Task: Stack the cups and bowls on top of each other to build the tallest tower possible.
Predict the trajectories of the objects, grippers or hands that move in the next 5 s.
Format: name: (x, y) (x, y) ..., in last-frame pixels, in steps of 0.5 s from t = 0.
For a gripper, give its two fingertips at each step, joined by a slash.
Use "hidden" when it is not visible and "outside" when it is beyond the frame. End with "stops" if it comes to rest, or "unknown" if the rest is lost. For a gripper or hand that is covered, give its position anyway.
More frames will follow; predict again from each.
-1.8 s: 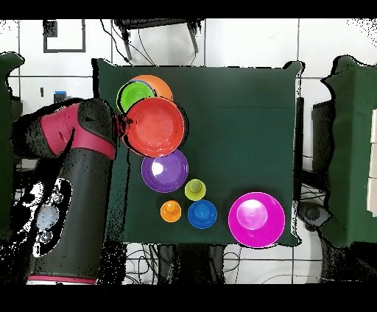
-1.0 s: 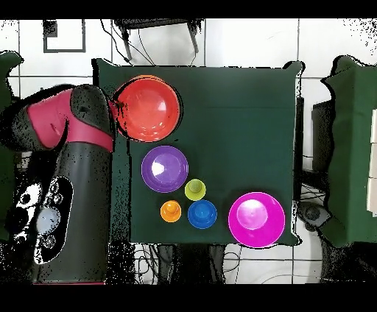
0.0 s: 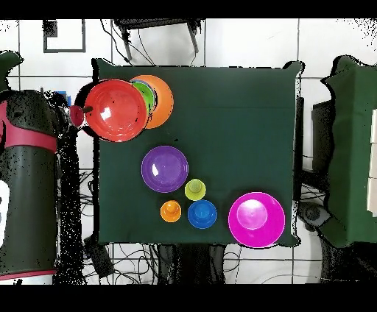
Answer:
red bowl: (117, 111) (118, 120) (115, 123) (115, 109) (113, 97) (112, 91) (111, 91) (113, 92) (115, 89) (115, 82) (119, 77)
gripper: (87, 108)/(87, 108) (92, 120)/(92, 120) (90, 126)/(90, 126) (88, 111)/(88, 111) (89, 94)/(89, 94) (86, 90)/(86, 90) (84, 90)/(84, 90) (86, 90)/(86, 90) (87, 87)/(87, 87) (85, 79)/(85, 79) (91, 75)/(91, 75)

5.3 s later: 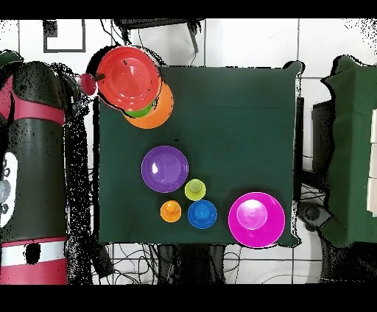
red bowl: (128, 78) (137, 87) (139, 96) (138, 104) (135, 107) (132, 109) (130, 110) (129, 108) (128, 102) (131, 96) (136, 93)
gripper: (100, 76)/(100, 76) (108, 83)/(108, 83) (111, 91)/(111, 91) (111, 101)/(111, 101) (109, 106)/(109, 106) (105, 107)/(105, 107) (103, 108)/(103, 108) (102, 106)/(102, 106) (99, 99)/(99, 99) (103, 91)/(103, 91) (109, 90)/(109, 90)

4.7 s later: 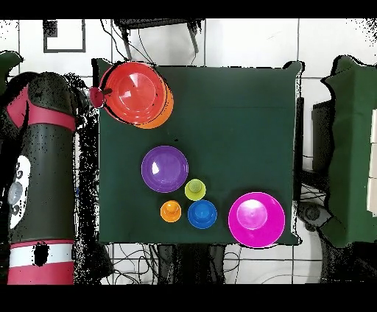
red bowl: (134, 93) (137, 92) (136, 93) (134, 95) (133, 96) (134, 98) (133, 99) (133, 101) stops
gripper: (107, 90)/(107, 90) (110, 90)/(110, 90) (109, 91)/(109, 91) (107, 94)/(107, 94) (107, 95)/(107, 95) (108, 97)/(108, 97) (108, 100)/(108, 100) stops

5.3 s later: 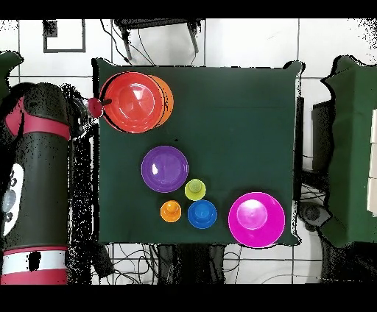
red bowl: (133, 102) (133, 102) (133, 102) (135, 104) (136, 104) (133, 105) (130, 105) (130, 105) (131, 109) (130, 117) (123, 120)
gripper: (106, 101)/(106, 101) (106, 101)/(106, 101) (108, 103)/(108, 103) (109, 104)/(109, 104) (110, 103)/(110, 103) (105, 103)/(105, 103) (103, 103)/(103, 103) (103, 103)/(103, 103) (103, 103)/(103, 103) (100, 100)/(111, 99) (102, 99)/(113, 97)

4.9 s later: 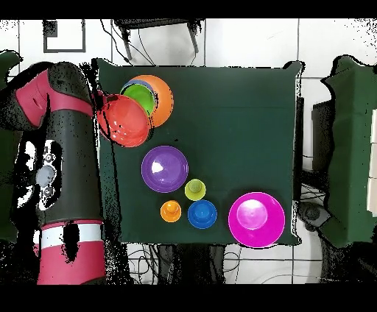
red bowl: (124, 121) (123, 118) (132, 101) (133, 95) (135, 98) (137, 99) (136, 100) (136, 99) (135, 98) (137, 99) (142, 97)
gripper: (102, 99)/(113, 97) (101, 99)/(111, 97) (103, 96)/(103, 96) (103, 94)/(103, 94) (106, 91)/(106, 91) (107, 93)/(107, 93) (106, 93)/(106, 93) (104, 92)/(104, 92) (103, 92)/(103, 92) (105, 91)/(105, 91) (111, 91)/(111, 91)

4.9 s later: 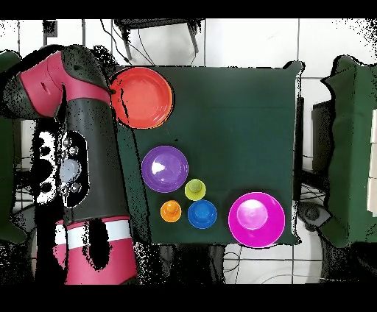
gripper: (110, 91)/(110, 91) (113, 91)/(113, 91) (111, 86)/(111, 86) (112, 88)/(112, 88) (112, 88)/(112, 88) (107, 90)/(118, 87) (107, 90)/(119, 88) (107, 90)/(119, 88) (105, 91)/(118, 89) (103, 92)/(117, 92) (99, 89)/(114, 89)

